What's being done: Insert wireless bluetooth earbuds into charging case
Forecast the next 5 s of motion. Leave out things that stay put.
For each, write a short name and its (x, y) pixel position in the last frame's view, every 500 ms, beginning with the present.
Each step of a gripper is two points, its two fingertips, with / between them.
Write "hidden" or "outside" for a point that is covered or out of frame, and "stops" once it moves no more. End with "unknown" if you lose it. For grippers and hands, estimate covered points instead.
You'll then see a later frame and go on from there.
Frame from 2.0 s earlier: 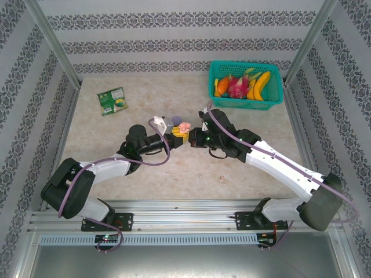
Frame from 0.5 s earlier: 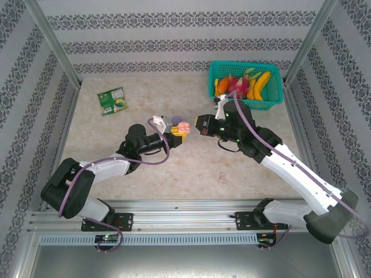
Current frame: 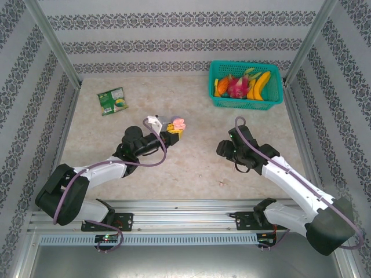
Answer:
round pink charging case: (179, 125) (178, 125) (178, 125) (178, 126) (179, 126) (179, 126) (180, 128) (185, 126) (191, 124) stops
robot's left gripper: (180, 127)/(182, 130) (179, 128)/(181, 130) (180, 129)/(182, 131) (180, 129)/(182, 131) (180, 129)/(182, 131) (180, 129)/(182, 131) (182, 131)/(184, 134) (187, 128)/(188, 131) (193, 127)/(194, 130) stops
robot's right gripper: (221, 147)/(231, 151) (232, 161)/(243, 167) (233, 161)/(240, 166) (232, 163)/(240, 167) (233, 164)/(239, 166) (231, 157)/(234, 159) (226, 138)/(228, 140) (213, 114)/(215, 116) (197, 116)/(199, 117) stops

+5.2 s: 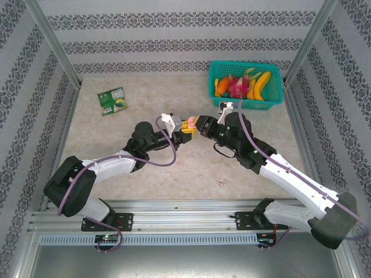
round pink charging case: (192, 122) (192, 122) (192, 122) (192, 122) (192, 122) hidden hidden (183, 122) stops
pink earbud: hidden (194, 122) hidden hidden hidden hidden hidden (184, 123) stops
robot's left gripper: (195, 126)/(196, 129) (194, 125)/(196, 129) (194, 125)/(195, 128) (193, 126)/(195, 130) (193, 126)/(195, 129) (193, 126)/(195, 129) (190, 125)/(192, 128) (183, 124)/(185, 127) stops
robot's right gripper: (196, 117)/(198, 118) (197, 121)/(198, 121) (196, 122)/(201, 124) (193, 115)/(202, 119) (188, 116)/(197, 120) (186, 116)/(194, 119) (204, 117)/(212, 121) (221, 169)/(231, 173) (220, 179)/(228, 182) (216, 178)/(225, 181) (214, 182)/(223, 185)

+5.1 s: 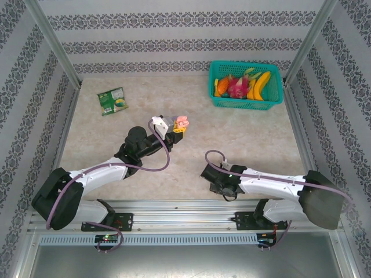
round pink charging case: (183, 122) (182, 121) (182, 121) (182, 121) (181, 121) (178, 120) (179, 120) (186, 122) (191, 121) (192, 119) (192, 117)
pink earbud: (184, 123) (184, 122) (184, 122) (184, 122) (183, 122) (180, 121) (180, 121) (188, 123) (194, 123) (194, 121) (194, 119)
robot's left gripper: (183, 124)/(185, 127) (182, 124)/(185, 127) (182, 124)/(185, 127) (182, 124)/(185, 127) (182, 124)/(185, 127) (179, 123)/(181, 125) (179, 123)/(181, 125) (186, 126)/(188, 129) (193, 124)/(194, 127) (193, 121)/(195, 125) (194, 121)/(195, 124)
robot's right gripper: (214, 185)/(223, 187) (213, 186)/(220, 188) (215, 187)/(219, 188) (213, 185)/(215, 185) (200, 162)/(202, 163) (197, 160)/(199, 160) (204, 143)/(207, 143) (209, 117)/(212, 118) (204, 106)/(206, 107) (202, 108)/(204, 108) (199, 110)/(200, 110)

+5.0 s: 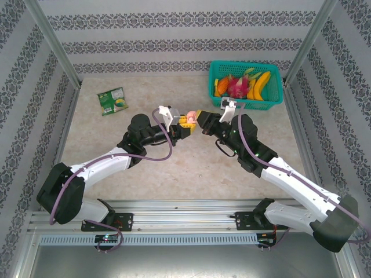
round pink charging case: (192, 117) (192, 116) (191, 116) (191, 116) (193, 120) (195, 125) (197, 129) (198, 131) hidden (194, 138) (194, 138)
robot's left gripper: (194, 121)/(195, 124) (194, 120)/(195, 123) (193, 120)/(195, 123) (193, 119)/(195, 122) (193, 124)/(195, 127) (194, 126)/(195, 129) (199, 125)/(201, 128) (196, 138)/(198, 138) (188, 139)/(199, 139) (139, 119)/(159, 118) (108, 135)/(129, 135)
robot's right gripper: (199, 110)/(200, 110) (198, 111)/(199, 111) (195, 112)/(199, 113) (196, 110)/(206, 112) (203, 95)/(207, 97) (192, 113)/(194, 113) (211, 121)/(218, 125) (215, 127)/(224, 132) (215, 125)/(227, 132) (227, 122)/(245, 131) (247, 127)/(268, 133)

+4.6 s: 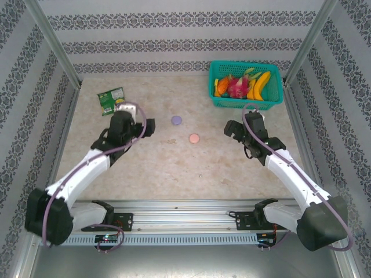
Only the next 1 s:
robot's left gripper: (130, 119)/(151, 120) (107, 134)/(128, 133) (111, 130)/(131, 131)
robot's right gripper: (232, 124)/(251, 133) (248, 124)/(269, 129) (244, 129)/(264, 131)

